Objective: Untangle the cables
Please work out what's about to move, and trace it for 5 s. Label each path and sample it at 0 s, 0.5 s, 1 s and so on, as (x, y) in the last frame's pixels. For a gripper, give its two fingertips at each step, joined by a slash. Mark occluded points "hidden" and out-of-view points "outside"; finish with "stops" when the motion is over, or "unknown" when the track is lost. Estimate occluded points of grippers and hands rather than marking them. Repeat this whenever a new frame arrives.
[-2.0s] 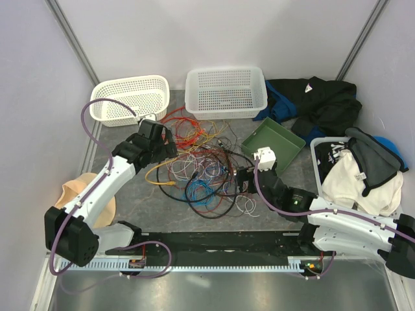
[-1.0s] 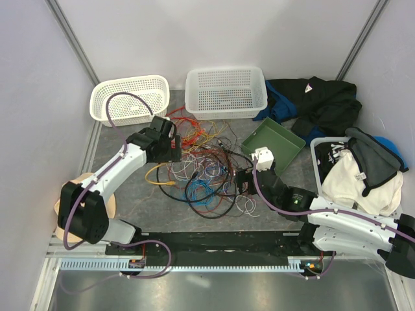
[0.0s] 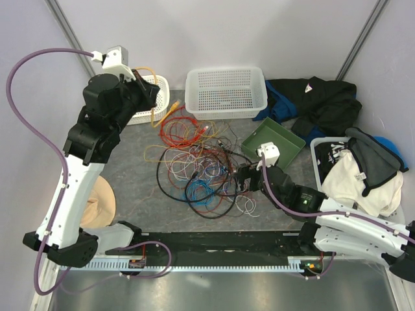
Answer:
yellow ethernet cable: (156, 100) (172, 109) (135, 99) (143, 99) stops
red ethernet cable: (182, 127) (182, 127) (182, 127) (182, 127) (182, 127) (182, 127) (183, 129) (185, 135) (184, 131) (189, 147) (190, 155)
red ethernet cable: (182, 133) (182, 133) (182, 133) (182, 133) (182, 133) (182, 133) (183, 137) (185, 144) (182, 144) (180, 156) (181, 158)
thin red wire: (198, 148) (198, 148) (198, 148) (198, 148) (198, 148) (198, 148) (198, 148) (198, 148) (194, 144) (188, 142) (185, 140)
coiled blue wire: (200, 191) (200, 191) (200, 191) (200, 191) (200, 191) (200, 191) (200, 191) (203, 196) stops
thin yellow wire: (191, 143) (191, 143) (191, 143) (191, 143) (191, 143) (191, 143) (192, 143) (194, 145) (191, 149) (195, 148) (198, 147)
robot's left gripper: (158, 87)/(158, 87) (171, 88)/(171, 88) (127, 81)/(127, 81) (132, 79)/(144, 63) (168, 101)/(187, 91) (169, 148)/(189, 142) (171, 145)/(188, 140) (179, 152)/(179, 152) (175, 129)/(175, 129) (178, 158)/(178, 158) (183, 155)/(183, 155)
robot's right gripper: (234, 174)/(255, 167) (248, 167)/(269, 163) (252, 170)/(274, 165) (243, 172)/(265, 167) (243, 168)/(265, 164) (244, 172)/(265, 168) (247, 173)/(268, 170) (248, 174)/(268, 171) (245, 170)/(266, 167) (220, 150)/(239, 149) (200, 141)/(209, 148)

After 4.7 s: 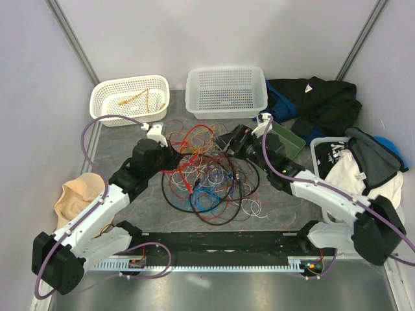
red ethernet cable: (191, 153) (189, 157) (203, 150) (224, 140) (240, 141) (227, 148) (218, 150) (206, 141) (194, 123) (198, 123) (202, 117)
thin red wire: (185, 140) (185, 140) (189, 140) (193, 140) stops
robot's left gripper: (182, 155)/(182, 155) (183, 155)/(183, 155) (183, 156)/(183, 156) (164, 155)/(184, 151) (165, 153)/(186, 148) (195, 138)/(207, 145) (205, 143)/(210, 147) (199, 133)/(199, 133) (178, 115)/(178, 115) (189, 131)/(189, 131) (189, 128)/(189, 128)
robot's right gripper: (213, 139)/(227, 144) (192, 135)/(200, 143) (188, 131)/(188, 132) (210, 116)/(210, 116) (227, 119)/(227, 119) (208, 131)/(208, 131) (201, 131)/(201, 131) (205, 133)/(218, 133) (230, 139)/(247, 136) (232, 142)/(249, 139) (222, 139)/(238, 136)

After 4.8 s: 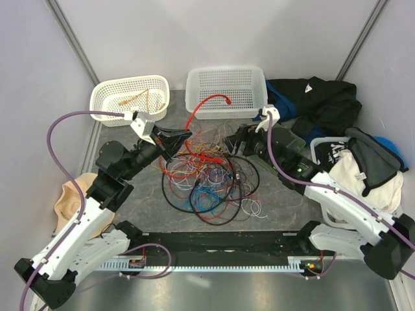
red ethernet cable: (203, 127) (201, 105) (198, 83) (225, 78) (226, 91) (217, 97) stops
red ethernet cable: (182, 159) (182, 159) (182, 159) (182, 159) (182, 159) (182, 159) (182, 159) (182, 159) (173, 179) (187, 168) (199, 153)
robot's left gripper: (190, 131)/(190, 131) (187, 103)/(187, 103) (184, 79)/(184, 79) (217, 71)/(217, 71) (214, 82)/(222, 74) (201, 74)/(215, 63) (192, 159)/(212, 156) (178, 174)/(198, 173) (191, 175)/(191, 175) (201, 148)/(201, 148) (212, 136)/(212, 136)
robot's right gripper: (224, 138)/(241, 135) (234, 143)/(243, 142) (253, 156)/(253, 156) (253, 161)/(253, 161) (256, 160)/(258, 160) (256, 160)/(263, 160) (249, 163)/(257, 162) (250, 167)/(258, 166) (251, 166)/(259, 166) (247, 165)/(256, 164) (221, 165)/(229, 159)

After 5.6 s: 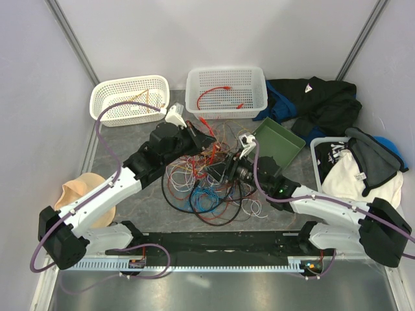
red ethernet cable: (205, 151) (207, 154) (225, 137) (223, 164) (241, 112) (236, 84) (223, 90) (219, 96) stops
black cable: (208, 188) (208, 188) (208, 188) (208, 188) (208, 188) (208, 188) (208, 188) (208, 188) (208, 188) (206, 190) (203, 195)
thin yellow wire: (199, 146) (199, 146) (199, 146) (199, 146) (199, 146) (199, 146) (199, 146) (199, 146) (199, 146) (197, 149) (195, 155)
robot's left gripper: (214, 139)/(214, 139) (198, 143)/(214, 136) (176, 150)/(195, 140) (172, 159)/(190, 149) (169, 174)/(187, 164) (168, 188)/(185, 178) (168, 190)/(185, 180) (169, 188)/(185, 178) (170, 187)/(186, 177) (170, 187)/(185, 177) (165, 165)/(182, 157)
robot's right gripper: (204, 168)/(213, 164) (209, 165)/(209, 165) (226, 150)/(227, 150) (228, 172)/(228, 172) (238, 115)/(238, 115) (238, 83)/(239, 83) (220, 83)/(237, 90) (223, 132)/(235, 131) (226, 158)/(238, 156) (226, 159)/(226, 159) (216, 166)/(216, 166)

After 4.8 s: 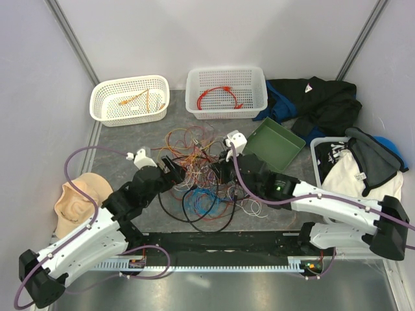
thin red wire: (198, 142) (199, 143) (199, 143) (200, 143) (200, 144) (199, 144) (200, 144) (202, 147) (203, 143) (203, 133) (201, 119)
thin yellow wire: (193, 153) (197, 159) (202, 161) (206, 162) (208, 164) (209, 165) (209, 165) (208, 166) (204, 166) (198, 166) (193, 164)
robot's left gripper: (168, 177)/(185, 168) (165, 152)/(182, 148) (184, 153)/(201, 154) (197, 149)/(211, 153) (209, 142)/(211, 143) (198, 134)/(209, 138) (201, 148)/(218, 157) (222, 140)/(231, 146) (203, 126)/(203, 126) (191, 99)/(191, 99) (203, 84)/(203, 84)
robot's right gripper: (211, 163)/(211, 163) (224, 170)/(224, 170) (228, 169)/(228, 169) (230, 169)/(230, 169) (233, 169)/(233, 169) (236, 169)/(236, 169) (236, 169)/(236, 169) (234, 170)/(234, 170) (235, 170)/(250, 164) (228, 167)/(245, 160) (206, 164)/(221, 154)

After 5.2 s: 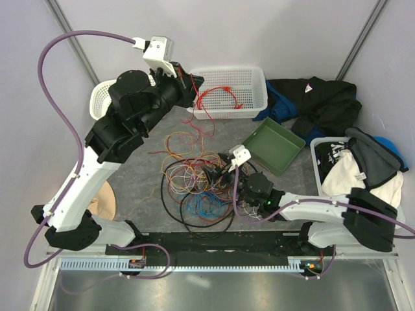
thin red wire: (200, 113) (202, 118) (201, 116) (203, 118) (211, 128) (220, 138) (233, 113) (244, 80) (240, 83) (232, 98) hidden
robot's left gripper: (203, 78)/(203, 78) (207, 86)/(207, 86) (205, 82)/(205, 82) (207, 75)/(207, 75) (205, 81)/(205, 81) (166, 115)/(188, 111) (167, 142)/(186, 136) (166, 160)/(181, 150) (165, 168)/(180, 158) (166, 173)/(181, 162) (164, 169)/(179, 158)
robot's right gripper: (202, 164)/(218, 153) (184, 148)/(201, 137) (194, 150)/(210, 140) (190, 159)/(204, 147) (181, 147)/(181, 147) (209, 130)/(209, 130) (236, 77)/(236, 77) (245, 19)/(245, 19) (239, 21)/(239, 21) (218, 52)/(237, 55) (202, 86)/(225, 86)

